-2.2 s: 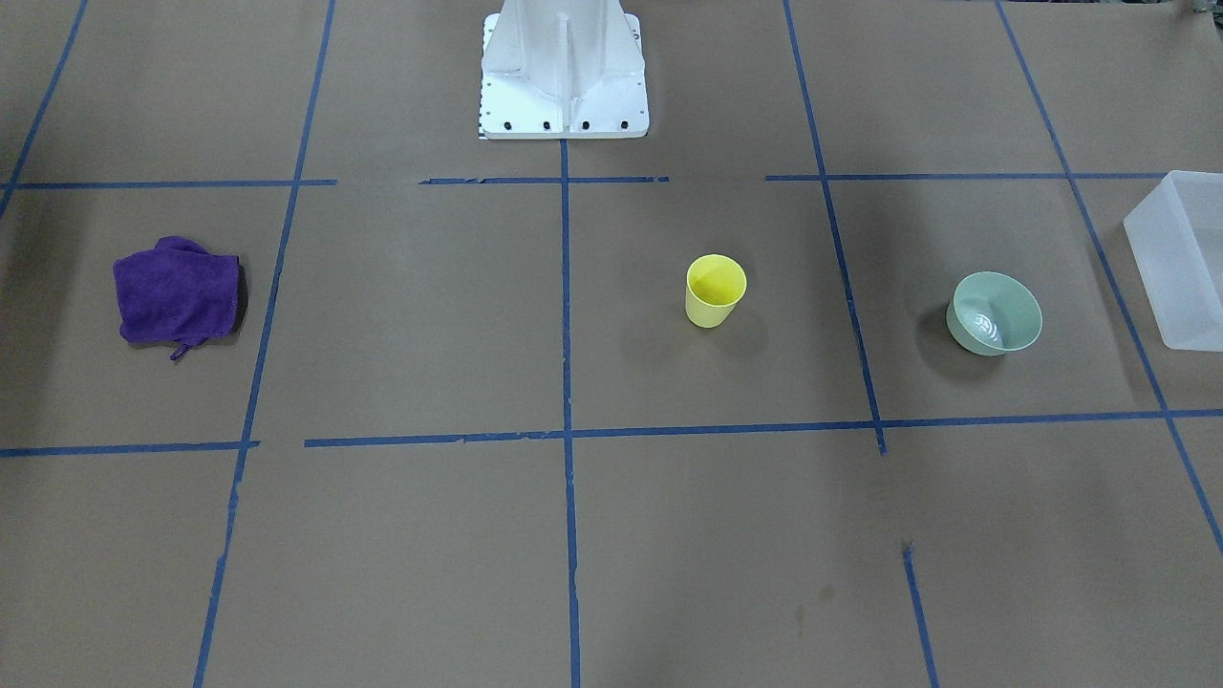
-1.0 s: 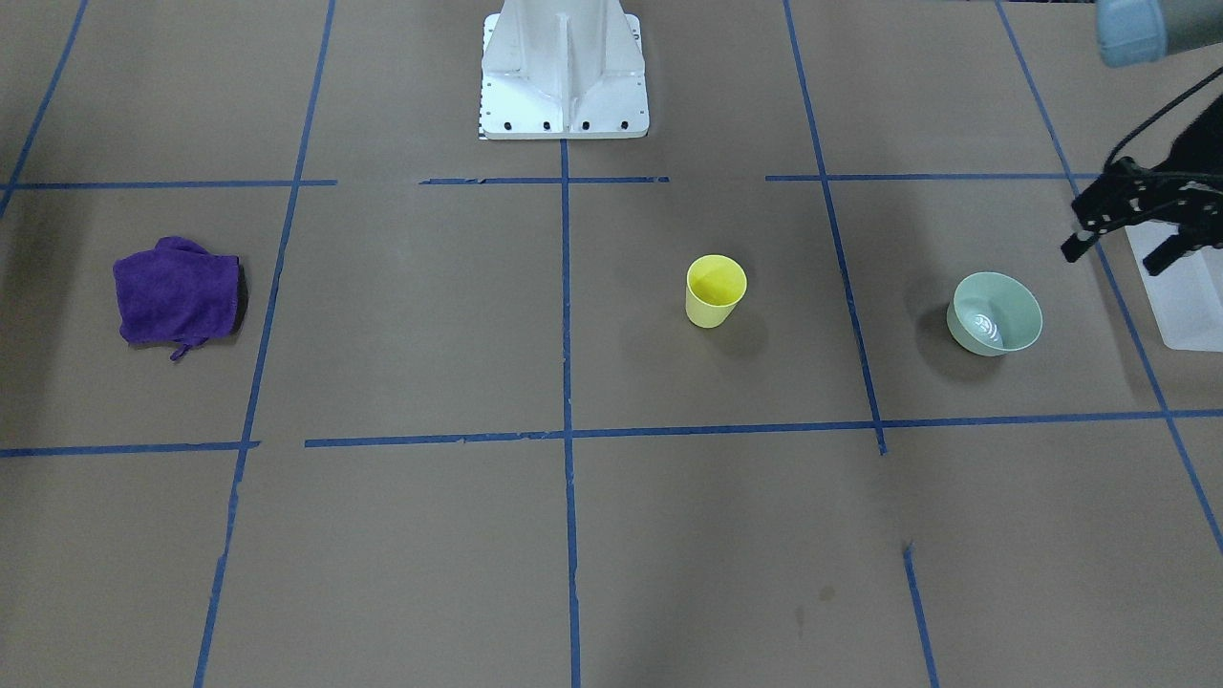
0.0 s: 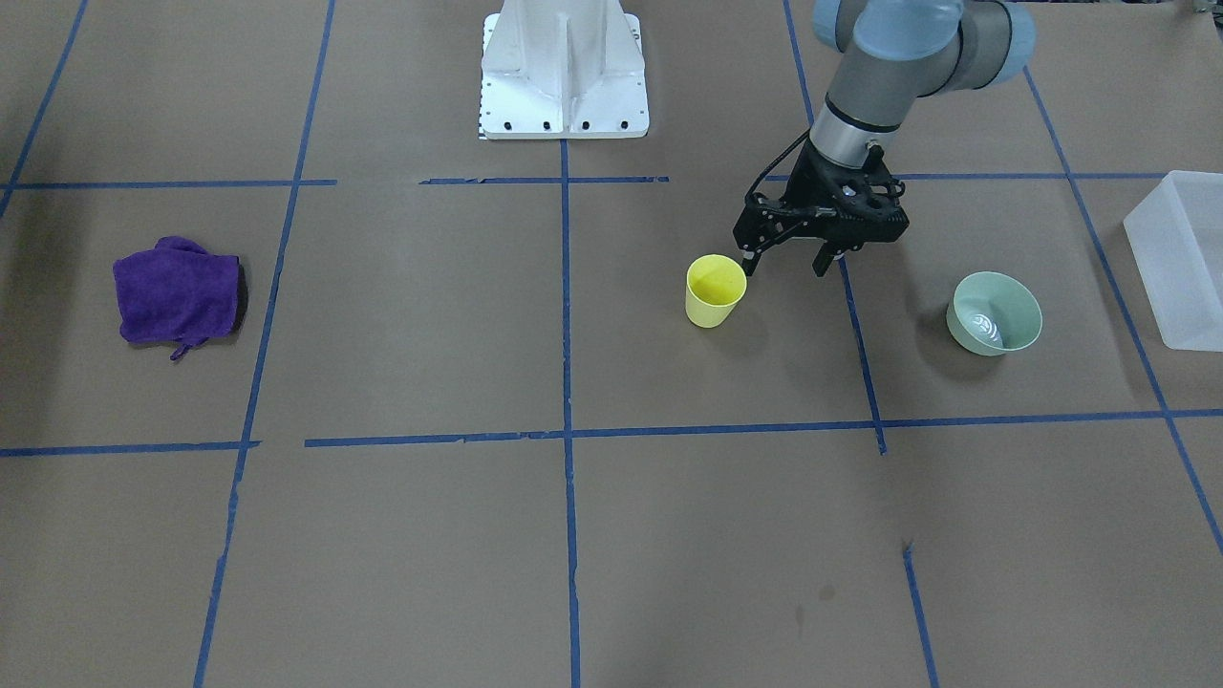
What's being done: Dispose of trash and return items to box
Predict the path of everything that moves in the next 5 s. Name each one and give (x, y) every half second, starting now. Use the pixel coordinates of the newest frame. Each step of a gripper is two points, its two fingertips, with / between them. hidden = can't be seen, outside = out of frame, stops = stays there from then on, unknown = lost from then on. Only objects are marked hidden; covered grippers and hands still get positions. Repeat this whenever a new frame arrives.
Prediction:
yellow cup: (715, 290) (715, 290) (712, 285) (710, 279) (752, 252) (817, 217) (953, 203) (1117, 209) hidden hidden hidden
purple cloth: (178, 294) (178, 294) (178, 294) (178, 294) (178, 294) (178, 294) (178, 294) (178, 294) (179, 285) (180, 274) (141, 264)
robot's left gripper: (816, 272)/(751, 271) (790, 280)/(726, 281) (771, 284)/(720, 285) (733, 284)/(731, 284) (788, 263)/(785, 263) (851, 215)/(848, 215) (990, 203)/(986, 203) (1166, 207)/(1162, 207) outside outside outside
robot's right gripper: outside outside outside outside outside outside (109, 301)/(40, 301) (171, 291)/(105, 292) (175, 285)/(148, 287) (153, 254)/(151, 254) (115, 226)/(113, 226)

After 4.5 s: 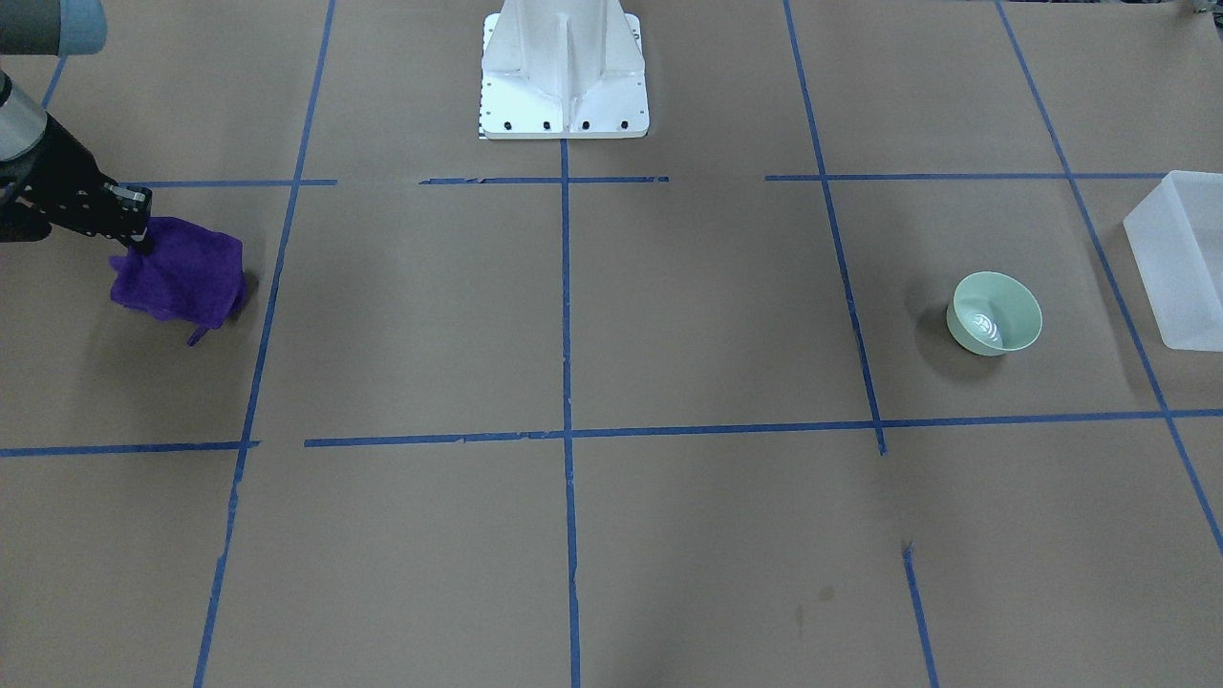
purple cloth: (180, 273) (138, 263) (97, 253) (56, 243) (31, 249) (7, 255) hidden hidden hidden hidden hidden
robot's left gripper: outside outside outside outside outside outside outside/(1217, 237) outside outside outside (1196, 293)/(1127, 281)
robot's right gripper: (152, 252)/(149, 252) (113, 225)/(110, 225) (42, 211)/(40, 212) outside outside outside outside outside outside outside outside

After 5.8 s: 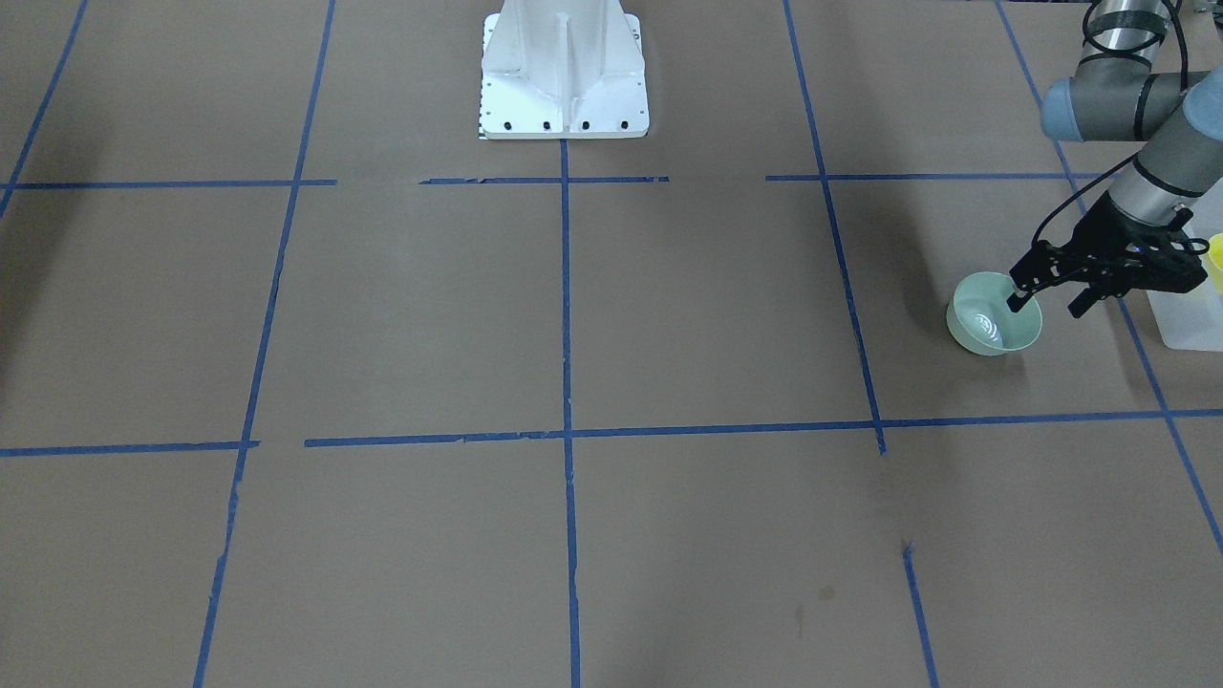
pale green bowl: (994, 313) (992, 310) (991, 307) (988, 295) (983, 274) (1010, 258) (1098, 251) (1173, 245) hidden hidden hidden
robot's left gripper: (1071, 313)/(1013, 308) (1056, 316)/(1007, 312) (1030, 317)/(1023, 317) (1001, 294)/(1000, 294) (999, 275)/(997, 274) (1034, 271)/(1032, 271) (1099, 266)/(1097, 266) outside outside outside outside

